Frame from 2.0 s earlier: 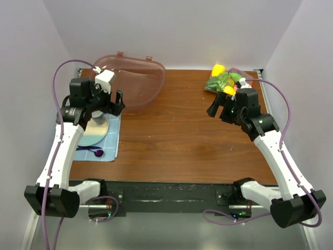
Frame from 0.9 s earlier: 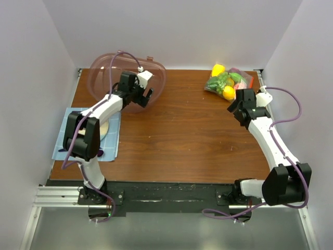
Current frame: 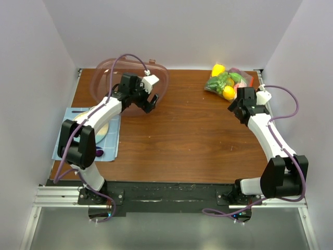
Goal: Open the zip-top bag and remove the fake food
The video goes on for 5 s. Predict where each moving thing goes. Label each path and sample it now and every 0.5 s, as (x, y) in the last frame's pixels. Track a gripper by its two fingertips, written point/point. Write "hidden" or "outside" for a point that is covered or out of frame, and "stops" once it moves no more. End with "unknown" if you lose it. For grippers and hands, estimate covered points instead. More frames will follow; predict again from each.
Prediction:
translucent pink plastic tub: (130, 86) (130, 86) (141, 96) (150, 103) (157, 109) (156, 108) (156, 108) (161, 111) (176, 154) (180, 135) (174, 126)
clear zip-top bag of fake food: (229, 83) (229, 83) (229, 84) (229, 84) (230, 84) (232, 86) (235, 88) (241, 92) (243, 100) (235, 96) (193, 96)
light green fake cucumber: (236, 78) (236, 78) (236, 78) (236, 78) (236, 78) (239, 78) (241, 79) (239, 83) hidden (229, 87) (186, 89)
robot's left gripper: (143, 96)/(155, 107) (145, 98)/(155, 110) (163, 116)/(166, 121) (180, 129)/(182, 135) (158, 87)/(168, 100) (124, 81)/(138, 89) (116, 78)/(130, 83) (126, 100)/(134, 103) (146, 125)/(151, 129) (141, 121)/(143, 122) (131, 123)/(141, 123)
robot's right gripper: (236, 110)/(250, 122) (239, 111)/(252, 122) (243, 103)/(254, 116) (237, 100)/(245, 110) (238, 104)/(239, 106) (241, 102)/(242, 104) (243, 99)/(244, 100) (249, 89)/(250, 91) (252, 78)/(254, 79) (244, 74)/(245, 75) (199, 76)/(200, 77)

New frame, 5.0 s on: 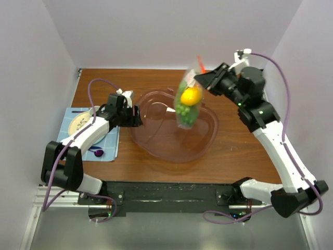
translucent pink plastic tub: (174, 126) (183, 127) (195, 135) stops
clear zip-top bag of fake food: (189, 96) (186, 110) (204, 115) (179, 91) (161, 96) (123, 117) (118, 141) (122, 140) (126, 139) stops
fake peach: hidden (184, 96) hidden (177, 76) (153, 83) (115, 105) (105, 133) (116, 131) (119, 130) stops
light green fake cucumber: (182, 90) (176, 104) (195, 108) (166, 83) (147, 89) (109, 118) (105, 146) (110, 142) (114, 142) (114, 140) (113, 137)
robot's left gripper: (131, 123)/(142, 123) (140, 126)/(149, 127) (150, 140)/(158, 146) (146, 107)/(157, 119) (117, 74)/(132, 87) (102, 59)/(123, 83) (106, 87)/(123, 102) (116, 92)/(126, 112) (123, 110)/(125, 130) (127, 115)/(127, 128) (127, 122)/(127, 122)
robot's right gripper: (196, 77)/(197, 78) (190, 96)/(192, 96) (203, 100)/(205, 101) (184, 76)/(185, 77) (162, 81)/(163, 81) (122, 93)/(124, 92) (121, 132)/(123, 131) (137, 128)/(138, 126) (138, 128)/(140, 127) (135, 127)/(137, 126) (136, 127)/(137, 125)

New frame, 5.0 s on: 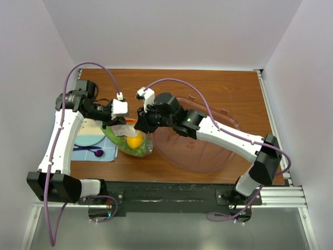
translucent pink plastic tub: (196, 135) (197, 135) (199, 134) (208, 134) (216, 137) stops
clear zip-top bag of fake food: (126, 138) (122, 131) (118, 125) (117, 127) (120, 136) (125, 140) (130, 143) (131, 145) (132, 146) (135, 149) (135, 150)
fake peach: (120, 128) (115, 124) (111, 121) (110, 124) (112, 132) (116, 136) (120, 138) (121, 140) (122, 141) (124, 143) (123, 144)
light green fake cucumber: (113, 137) (110, 133) (106, 130) (103, 133) (106, 141) (111, 145) (116, 147) (116, 149) (117, 150) (120, 154) (120, 155)
robot's left gripper: (126, 122)/(126, 122) (121, 116)/(121, 116) (120, 112)/(120, 112) (117, 113)/(117, 113) (120, 125)/(120, 125) (126, 128)/(126, 128) (128, 130)/(128, 130) (129, 134)/(129, 134) (129, 134)/(129, 134) (132, 125)/(133, 138) (145, 122)/(144, 132)
robot's right gripper: (136, 126)/(138, 125) (160, 140)/(172, 132) (159, 161)/(165, 155) (179, 151)/(182, 149) (152, 142)/(164, 129) (141, 139)/(149, 124) (139, 137)/(144, 127) (143, 132)/(151, 118) (140, 135)/(142, 129) (140, 137)/(140, 136) (138, 137)/(138, 137)

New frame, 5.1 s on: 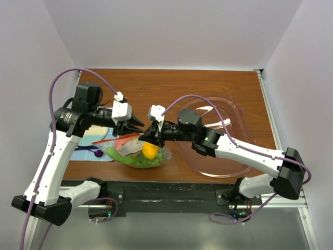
clear zip-top bag of fake food: (135, 151) (137, 152) (137, 151) (137, 150) (140, 147) (140, 135) (134, 131) (135, 135) (138, 139) stops
fake peach: (123, 144) (124, 145) (124, 144) (125, 142) (128, 139) (129, 130) (125, 128) (128, 133) (132, 138) (135, 142) hidden
light green fake cucumber: (120, 156) (121, 156) (122, 155) (122, 154) (125, 151) (125, 141) (122, 138) (124, 143) stops
robot's left gripper: (144, 125)/(144, 130) (143, 128)/(141, 139) (144, 127)/(143, 134) (143, 130)/(143, 132) (141, 129)/(141, 130) (119, 122)/(119, 124) (93, 122)/(94, 123) (104, 115)/(113, 135) (117, 127)/(122, 142) (123, 134)/(123, 136) (127, 131)/(127, 131)
robot's right gripper: (138, 138)/(138, 138) (139, 139)/(139, 139) (139, 139)/(139, 139) (140, 138)/(140, 137) (147, 132)/(147, 132) (154, 119)/(154, 119) (152, 115)/(152, 115) (153, 121)/(153, 121) (157, 138)/(157, 138) (159, 142)/(159, 142) (146, 140)/(150, 134)

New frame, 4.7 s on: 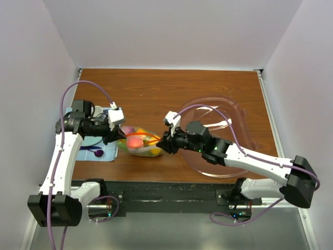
clear zip-top bag of fake food: (140, 142) (138, 142) (135, 143) (133, 146) (135, 149) (136, 150) (136, 153) (136, 157) (137, 160) (136, 161) (136, 158)
fake peach: (135, 142) hidden hidden hidden (144, 153) (145, 155) (146, 157) (147, 158) hidden hidden hidden
light green fake cucumber: (126, 147) (125, 144) (125, 147) (127, 154) (131, 158) (132, 159) (131, 162) (135, 168) (141, 176) (141, 177) (141, 172)
robot's left gripper: (125, 135)/(126, 136) (126, 126)/(126, 126) (127, 124)/(127, 124) (126, 134)/(126, 134) (127, 140)/(127, 141) (127, 140)/(127, 141) (127, 143)/(127, 145) (125, 130)/(128, 141) (126, 137)/(130, 147) (125, 143)/(130, 156) (127, 146)/(127, 146)
robot's right gripper: (156, 145)/(158, 142) (139, 144)/(143, 138) (126, 149)/(137, 140) (132, 152)/(148, 141) (139, 160)/(153, 150) (138, 157)/(151, 149) (130, 147)/(145, 142) (140, 162)/(156, 154) (146, 168)/(161, 159) (147, 171)/(160, 163) (150, 170)/(162, 162)

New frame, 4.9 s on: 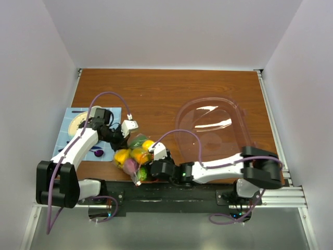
fake peach: hidden (186, 141) hidden hidden hidden (208, 141) stops
light green fake cucumber: (142, 173) (141, 169) (141, 168) (140, 167) (139, 166) hidden hidden (136, 168) hidden hidden hidden
robot's left gripper: (128, 147)/(128, 147) (121, 140)/(121, 140) (119, 141)/(119, 141) (118, 144)/(118, 144) stops
robot's right gripper: (149, 170)/(161, 162) (173, 149)/(187, 144) (190, 133)/(209, 132) (171, 131)/(183, 127) (152, 169)/(152, 169) (143, 174)/(151, 161) (144, 164)/(153, 152) (138, 173)/(145, 163) (132, 176)/(141, 165) (141, 174)/(146, 169) (154, 165)/(161, 159)

